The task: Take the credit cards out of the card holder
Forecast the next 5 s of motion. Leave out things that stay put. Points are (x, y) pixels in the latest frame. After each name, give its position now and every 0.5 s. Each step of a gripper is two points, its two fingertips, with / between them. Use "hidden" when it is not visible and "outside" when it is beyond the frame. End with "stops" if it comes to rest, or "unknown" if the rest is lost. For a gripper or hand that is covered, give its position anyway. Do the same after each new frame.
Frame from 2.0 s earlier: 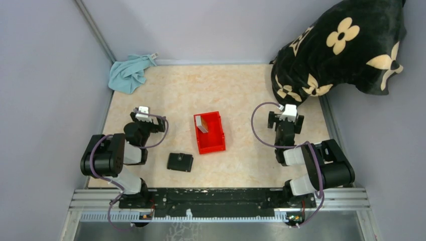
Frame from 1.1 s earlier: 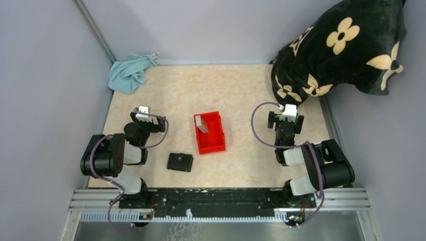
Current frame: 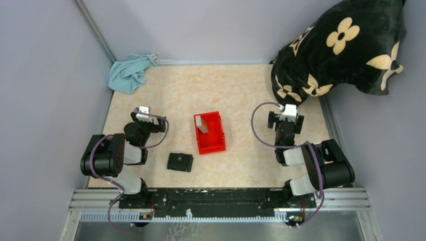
robot's left gripper: (149, 114)/(165, 116) (149, 114)/(165, 116) (150, 114)/(166, 116) (153, 108)/(169, 114) (172, 105)/(187, 115) (174, 107)/(190, 114) (166, 110)/(184, 111) (161, 111)/(179, 111) (162, 114)/(180, 113) (159, 114)/(177, 113) (159, 115)/(177, 113)
robot's right gripper: (276, 115)/(295, 118) (276, 115)/(295, 118) (276, 115)/(295, 118) (276, 115)/(295, 118) (276, 115)/(295, 118) (276, 115)/(296, 118) (268, 96)/(275, 96) (231, 102)/(249, 99) (234, 104)/(235, 104) (208, 109)/(208, 109) (207, 118)/(207, 118)

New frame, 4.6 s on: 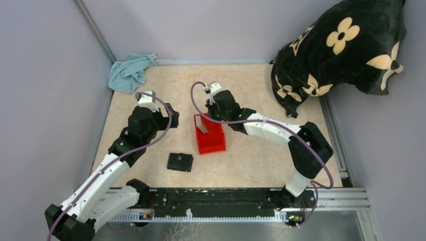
red plastic bin: (210, 132) (210, 132) (210, 131) (209, 126) (209, 123) (209, 123) (209, 123) (209, 123) (209, 122) (209, 121) (209, 118)
stack of cards: (202, 124) (202, 123) (201, 123) (201, 119) (200, 116) (200, 116) (200, 116) (200, 116) (200, 116) (201, 115) (202, 111)
robot's right gripper: (208, 114)/(208, 114) (206, 117)/(206, 117) (204, 116)/(205, 116) (203, 110)/(203, 110) (205, 107)/(205, 107) (207, 102)/(210, 101) (211, 103)/(215, 101) (210, 103)/(214, 101) (212, 103)/(214, 102) (212, 102)/(214, 101) (214, 99)/(215, 98)

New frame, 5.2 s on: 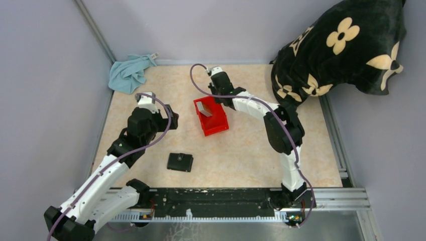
stack of cards: (204, 109) (213, 103) (213, 103) hidden (213, 103) stops
robot's left gripper: (158, 116)/(177, 114) (158, 116)/(177, 114) (159, 116)/(177, 115) (170, 123)/(174, 123) (147, 130)/(164, 122) (142, 133)/(158, 123) (146, 132)/(160, 123) stops
robot's right gripper: (217, 97)/(218, 97) (223, 94)/(224, 93) (219, 94)/(227, 92) (206, 105)/(214, 101) (188, 154)/(193, 147) (177, 156)/(182, 148) (177, 164)/(181, 157) (176, 162)/(181, 155) (175, 157)/(179, 152) (176, 157)/(180, 151) (181, 152)/(181, 152)

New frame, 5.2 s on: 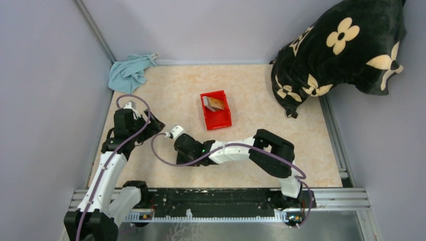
robot's left gripper: (150, 132)/(163, 124) (166, 131)/(175, 127) (189, 153)/(189, 153) (187, 160)/(187, 160) (184, 155)/(185, 155) (180, 152)/(188, 150) (184, 156)/(184, 156) stops
robot's right gripper: (187, 150)/(187, 150) (198, 140)/(198, 139) (205, 147)/(209, 145) (205, 146)/(207, 145) (205, 157)/(207, 156) (200, 154)/(205, 150) (193, 154)/(200, 148) (196, 157)/(202, 151) (196, 156)/(202, 151) (195, 155)/(200, 151) (197, 151)/(197, 151)

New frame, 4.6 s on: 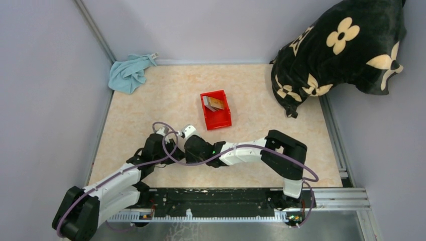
robot's left gripper: (183, 156)/(186, 155) (184, 156)/(186, 155) (184, 155)/(188, 154) (182, 155)/(190, 153) (181, 155)/(186, 154) (181, 156)/(186, 154) (184, 154)/(190, 152) (191, 147)/(191, 147) stops
robot's right gripper: (196, 152)/(198, 151) (197, 151)/(197, 151) (194, 156)/(199, 152) (190, 149)/(197, 143) (193, 152)/(199, 146) (196, 149)/(196, 149) (198, 154)/(203, 150) (201, 149)/(206, 143) (198, 153)/(204, 145) (199, 156)/(204, 149) (200, 152)/(201, 152)

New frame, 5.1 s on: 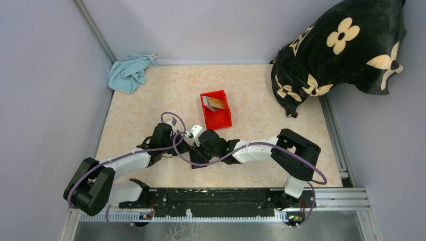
black card holder: (199, 156) (198, 156) (197, 155) (195, 153) (197, 155) (203, 158) (201, 157) (200, 157) (205, 157) (212, 160) (214, 161)
robot's left gripper: (192, 148)/(192, 148) (192, 146)/(192, 146) (193, 141)/(193, 141) (193, 141)/(193, 141) (193, 141)/(193, 141) (194, 142)/(194, 142) (195, 147)/(199, 146) (196, 149)/(198, 148) (199, 150)/(202, 149) stops
robot's right gripper: (200, 152)/(201, 152) (203, 154)/(209, 147) (202, 155)/(208, 144) (199, 154)/(201, 148) (200, 153)/(200, 153) (206, 157)/(207, 156) (205, 155)/(205, 155) (203, 153)/(203, 152) (206, 147)/(206, 147) (205, 139)/(205, 139) (204, 147)/(211, 141)

